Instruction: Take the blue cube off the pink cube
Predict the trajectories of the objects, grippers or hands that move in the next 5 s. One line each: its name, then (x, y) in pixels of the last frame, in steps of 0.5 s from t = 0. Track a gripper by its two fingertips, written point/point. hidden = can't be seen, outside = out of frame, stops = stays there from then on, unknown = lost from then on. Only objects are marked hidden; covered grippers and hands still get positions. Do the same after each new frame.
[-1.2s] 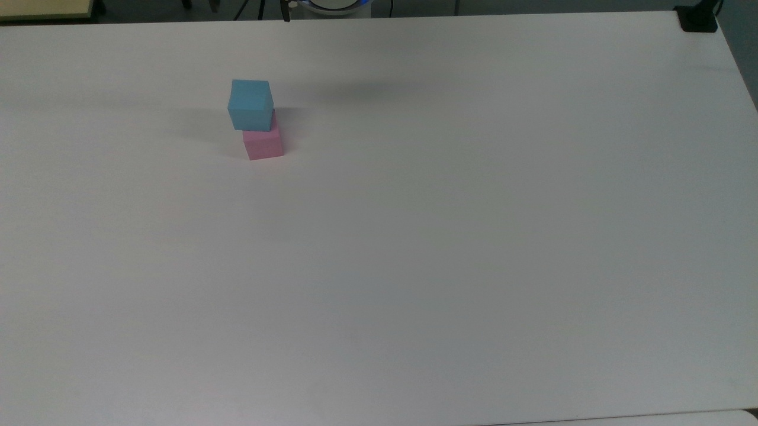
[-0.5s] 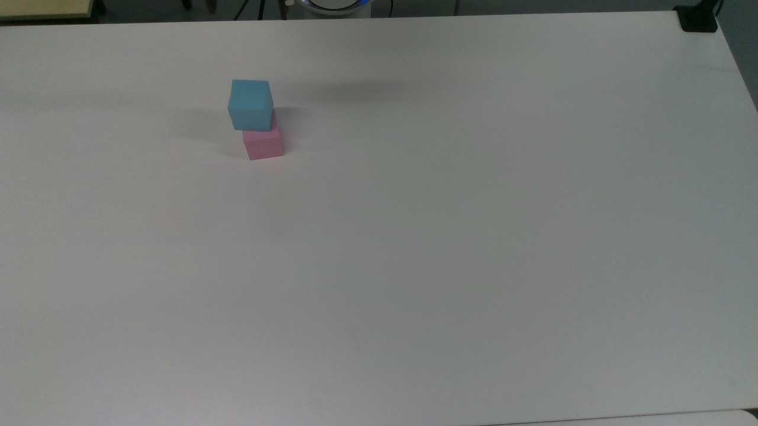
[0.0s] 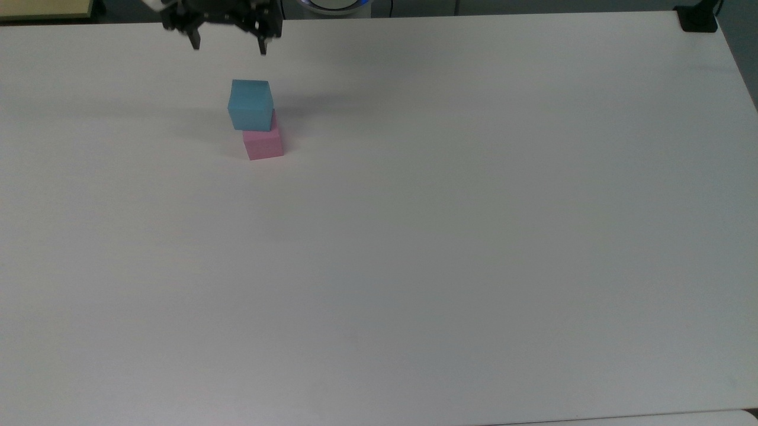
gripper: (199, 44)/(260, 49) (194, 79)/(251, 82) (217, 106)/(270, 107) (234, 112)/(264, 113) (232, 111)/(256, 112) (193, 93)/(248, 98) (234, 98)/(288, 99) (234, 103)/(288, 103) (237, 101)/(291, 101) (237, 99)/(291, 99) (243, 110)/(280, 111)

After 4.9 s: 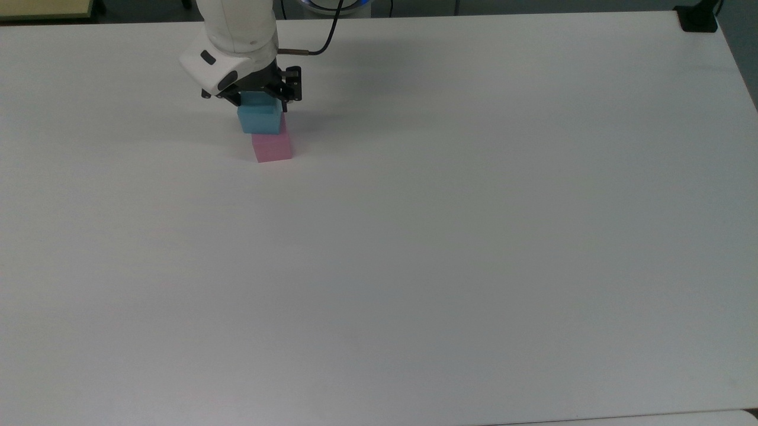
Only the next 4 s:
blue cube: (261, 109) (254, 110) (252, 109) (257, 108) (257, 108) (250, 108) (164, 79) (125, 111) (119, 116)
gripper: (238, 109)/(284, 109) (258, 109)/(271, 108) (230, 81)/(280, 81) (204, 78)/(261, 75) (227, 108)/(279, 101) (239, 115)/(270, 110) (147, 82)/(180, 80) (107, 115)/(138, 116) (86, 114)/(139, 121)

